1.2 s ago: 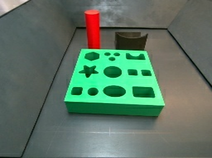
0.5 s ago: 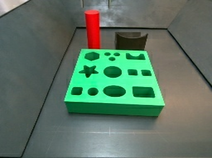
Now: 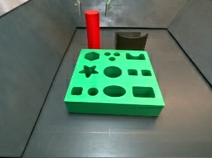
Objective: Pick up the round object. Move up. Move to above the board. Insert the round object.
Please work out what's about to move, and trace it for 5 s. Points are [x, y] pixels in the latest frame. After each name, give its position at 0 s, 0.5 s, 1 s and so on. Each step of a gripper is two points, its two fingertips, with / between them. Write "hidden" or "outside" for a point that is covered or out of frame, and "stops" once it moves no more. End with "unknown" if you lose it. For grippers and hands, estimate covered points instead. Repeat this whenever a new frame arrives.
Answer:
red cylinder: [93, 32] [92, 32] [93, 31] [94, 31] [92, 21] [87, 10] [79, 0] [84, 0] [94, 0] [102, 0] [103, 1]
gripper: [106, 16]/[83, 16] [100, 22]/[87, 22] [100, 22]/[90, 22] [100, 22]/[90, 22] [99, 11]/[89, 11] outside outside outside outside outside outside

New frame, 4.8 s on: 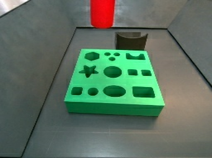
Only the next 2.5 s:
red cylinder: [103, 0] [102, 2] [114, 21] [120, 35] [117, 40] [115, 45]
gripper: outside outside [126, 1]/[108, 0] [129, 26]/[113, 26] [124, 33]/[108, 33] [124, 36]/[108, 35]

